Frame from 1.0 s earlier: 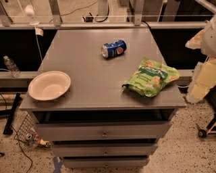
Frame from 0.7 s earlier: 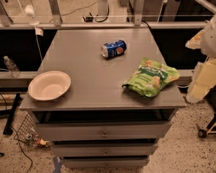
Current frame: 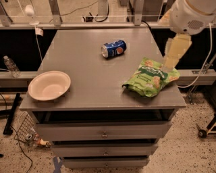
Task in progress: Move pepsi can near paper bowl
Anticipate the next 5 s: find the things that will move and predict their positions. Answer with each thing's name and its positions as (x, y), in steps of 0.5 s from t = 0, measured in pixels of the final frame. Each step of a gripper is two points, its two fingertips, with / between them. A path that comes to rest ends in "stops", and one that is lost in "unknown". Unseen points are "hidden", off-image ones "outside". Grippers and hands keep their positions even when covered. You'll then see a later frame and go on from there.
blue Pepsi can: (114, 49) (114, 49) (114, 49) (114, 49) (114, 49) (114, 49) (113, 48) (111, 45) (109, 47) (107, 54) (103, 60)
robot gripper: (166, 70)/(159, 23) (143, 58)/(136, 16) (129, 56)/(124, 19) (122, 57)/(118, 24) (119, 59)/(115, 29) (115, 60)/(113, 38) (113, 58)/(110, 41) (111, 54)/(108, 40) (108, 56)/(105, 42) (107, 63)/(104, 48) (104, 68)/(100, 54)

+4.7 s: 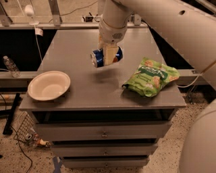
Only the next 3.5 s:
blue Pepsi can: (107, 57) (102, 62) (95, 68) (89, 74) (87, 77) (85, 75) (84, 75) (83, 75)
robot gripper: (107, 65)/(103, 50) (103, 70)/(98, 55) (97, 76)/(91, 62) (91, 82)/(84, 67) (89, 84)/(82, 70) (87, 83)/(81, 68) (92, 88)/(72, 60) (101, 84)/(78, 51)

